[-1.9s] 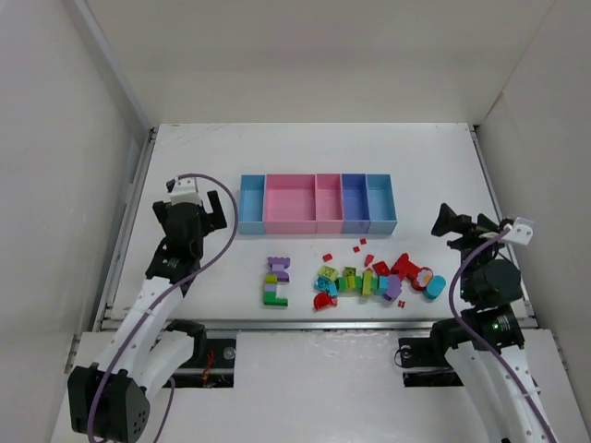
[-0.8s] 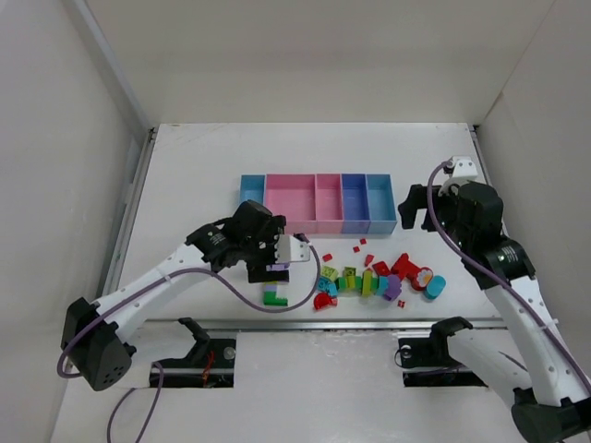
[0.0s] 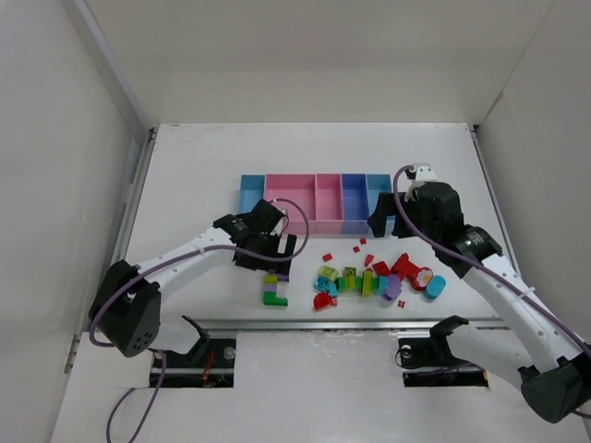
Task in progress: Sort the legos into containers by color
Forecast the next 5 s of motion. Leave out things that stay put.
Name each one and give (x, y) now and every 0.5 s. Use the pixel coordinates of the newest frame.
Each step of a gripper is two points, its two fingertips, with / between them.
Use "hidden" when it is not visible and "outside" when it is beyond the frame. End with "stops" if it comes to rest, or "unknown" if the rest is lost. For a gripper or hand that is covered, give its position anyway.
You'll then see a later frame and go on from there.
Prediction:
purple scalloped brick: hidden hidden hidden (310, 221) (316, 202) (317, 199) (326, 193) (337, 187) (336, 188) (336, 189) hidden
small lavender brick: hidden hidden hidden (306, 228) (312, 210) (312, 209) (321, 202) (331, 195) (330, 196) (328, 198) (325, 200)
purple curved brick: (280, 275) (281, 276) (288, 266) (303, 236) (307, 220) (307, 219) (316, 210) (326, 201) (325, 203) (323, 205) (320, 205)
lime green brick: (272, 279) (272, 280) hidden hidden hidden hidden hidden hidden hidden (277, 262) (277, 262)
small lavender brick: (271, 287) (272, 288) (277, 277) hidden hidden hidden hidden hidden hidden (269, 264) (269, 264)
small green brick: (270, 295) (272, 295) (276, 285) (287, 255) (290, 236) (289, 234) hidden hidden hidden (262, 265) (262, 265)
long green brick: (275, 302) (278, 302) (281, 291) (290, 260) (291, 239) (290, 237) (278, 253) (265, 271) (261, 271) stops
robot's left gripper: (257, 267)/(288, 274) (266, 284)/(285, 288) (273, 283)/(283, 285) (288, 237)/(297, 245) (293, 210)/(299, 222) (295, 209)/(301, 221) (288, 212)/(294, 224) (276, 251)/(279, 262) (277, 231)/(286, 265) (307, 179)/(321, 216) (322, 185)/(334, 222)
robot's right gripper: (369, 219)/(399, 216) (374, 221)/(405, 219) (372, 223)/(403, 219) (354, 209)/(379, 191) (324, 210)/(337, 191) (310, 213)/(318, 202) (315, 205)/(321, 199) (331, 198)/(337, 194) (335, 199)/(342, 195) (326, 203)/(332, 199) (323, 202)/(329, 199)

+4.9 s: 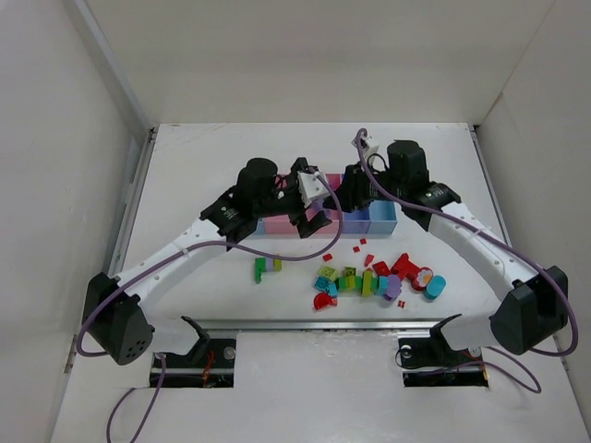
purple scalloped brick: hidden hidden hidden hidden (352, 190) (354, 213) (350, 214) stops
small lavender brick: (325, 200) hidden hidden hidden hidden hidden hidden hidden (351, 191) stops
purple curved brick: (320, 206) (318, 204) (301, 258) (285, 304) (274, 325) (273, 326) (273, 326) (273, 326) (273, 326) (273, 326) hidden
robot's left gripper: (320, 184)/(332, 221) (323, 192)/(334, 220) (325, 197)/(331, 209) (319, 200)/(325, 212) (301, 216)/(307, 227) (299, 215)/(306, 226) (336, 184)/(342, 194) (354, 180)/(363, 200) (323, 185)/(332, 201) (195, 193)/(213, 198) (190, 208)/(208, 210)
robot's right gripper: (323, 203)/(329, 200) (322, 201)/(328, 198) (321, 200)/(327, 197) (323, 199)/(330, 196) (344, 186)/(353, 186) (339, 192)/(364, 195) (372, 168)/(400, 173) (389, 179)/(420, 183) (392, 200)/(423, 201) (301, 309)/(314, 281) (283, 337)/(290, 313)

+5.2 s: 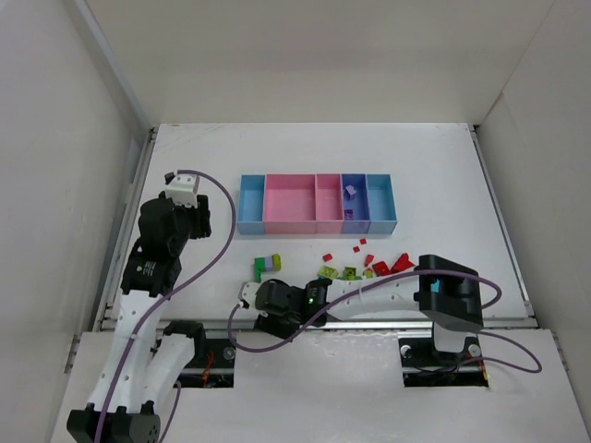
lime green brick: (277, 262) (277, 262) (277, 262) (277, 262) (277, 262) (277, 262) (277, 262) (277, 261) (286, 242) (299, 227) (299, 223)
long green brick: (258, 270) (258, 270) (258, 270) (258, 270) (258, 270) (258, 270) (258, 270) (259, 269) (267, 252) (280, 240) (283, 239)
robot's left gripper: (189, 208)/(208, 211) (190, 209)/(208, 211) (190, 209)/(208, 211) (191, 209)/(208, 212) (208, 207)/(232, 219) (260, 227)/(267, 255) (268, 245)/(270, 274) (271, 257)/(272, 266) (279, 247)/(280, 256) (297, 226)/(296, 237) (299, 225)/(298, 236)
robot's right gripper: (278, 332)/(283, 312) (273, 335)/(276, 320) (271, 329)/(271, 329) (268, 313)/(268, 313) (331, 204)/(331, 204) (345, 201)/(345, 201) (345, 198)/(350, 198) (339, 191)/(357, 188) (333, 203)/(348, 190) (302, 230)/(305, 211) (296, 233)/(298, 220)

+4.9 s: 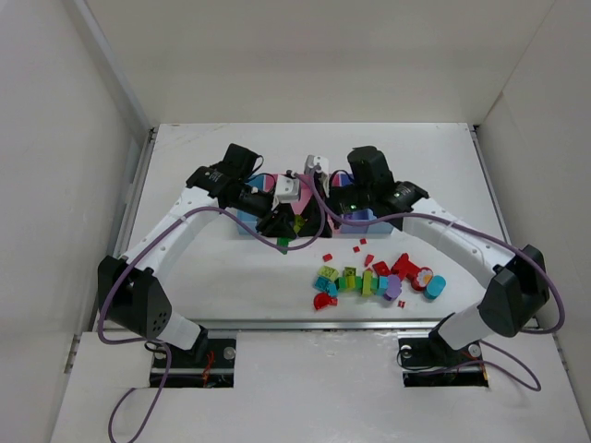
lime green brick: (299, 223) (297, 222) (299, 204) (290, 202) (280, 203) stops
long green brick: (283, 239) (283, 240) (268, 243) (261, 241) (266, 232) (270, 232) (271, 235) (270, 234) (270, 234) (274, 235) (275, 234)
robot's left gripper: (299, 225)/(298, 236) (297, 225)/(297, 235) (273, 233)/(275, 241) (268, 226)/(272, 233) (274, 219)/(277, 227) (286, 215)/(285, 226) (287, 219)/(285, 230) (286, 219)/(285, 229) (286, 214)/(283, 240) (278, 219)/(276, 241) (279, 219)/(279, 237)
robot's right gripper: (297, 233)/(299, 218) (296, 230)/(298, 221) (317, 195)/(323, 191) (285, 193)/(299, 191) (290, 215)/(301, 198) (287, 240)/(288, 220) (286, 232)/(288, 218) (285, 230)/(286, 221) stops

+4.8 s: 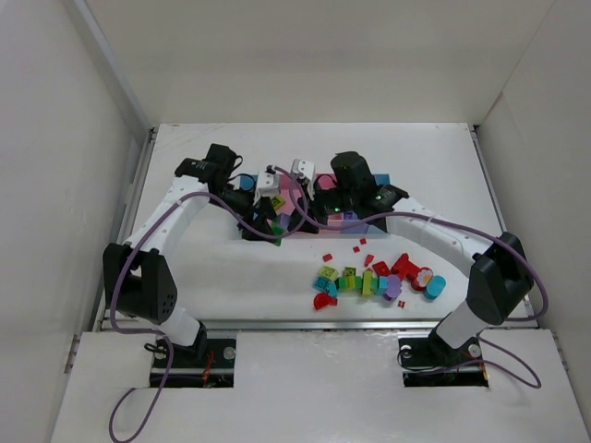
small lavender brick: (284, 221) (284, 220) (285, 219) (286, 218) (290, 215) (308, 202) (336, 196) (350, 195) (355, 201) (358, 205) (358, 205)
small green brick: (277, 227) (277, 225) (278, 223) (278, 222) hidden (281, 224) (280, 219) (279, 214) (301, 204) hidden (327, 213)
long green brick: (275, 234) (276, 234) (276, 233) (277, 232) (274, 248) (265, 289) stops
robot's left gripper: (278, 220)/(277, 239) (280, 220)/(280, 237) (281, 220)/(281, 236) (282, 209)/(282, 237) (285, 220)/(285, 228) (282, 226)/(282, 234) (277, 223)/(279, 230) (277, 213)/(281, 220) (290, 202)/(294, 209) (329, 193)/(334, 199) (330, 186)/(342, 199)
robot's right gripper: (287, 228)/(289, 219) (287, 227)/(289, 218) (288, 226)/(290, 217) (288, 227)/(290, 218) (289, 225)/(292, 216) (312, 204)/(316, 198) (345, 191)/(353, 189) (351, 198)/(360, 198) (346, 194)/(369, 193) (359, 175)/(384, 173) (362, 177)/(390, 173)

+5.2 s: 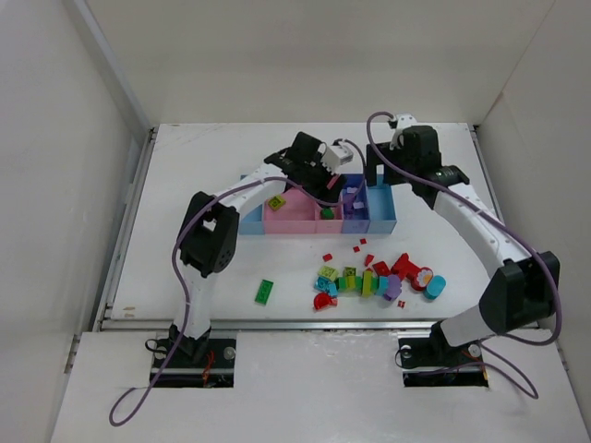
long green brick: (264, 292) (261, 291) (257, 290) (254, 289) (303, 225) (330, 206) (326, 210) stops
robot's left gripper: (324, 188)/(337, 204) (287, 243)/(294, 269) (261, 268)/(272, 292) (262, 279)/(266, 288) (315, 213)/(320, 220) (335, 194)/(341, 198) (327, 189)/(344, 197) (253, 161)/(286, 179) (235, 201)/(268, 211) stops
robot's right gripper: (364, 173)/(394, 168) (349, 184)/(379, 175) (338, 198)/(369, 189) (343, 198)/(374, 191) (358, 180)/(391, 180) (368, 176)/(401, 178) (369, 177)/(402, 177) (344, 201)/(376, 190) (332, 246)/(351, 237) (322, 271)/(343, 258) (321, 274)/(336, 265)

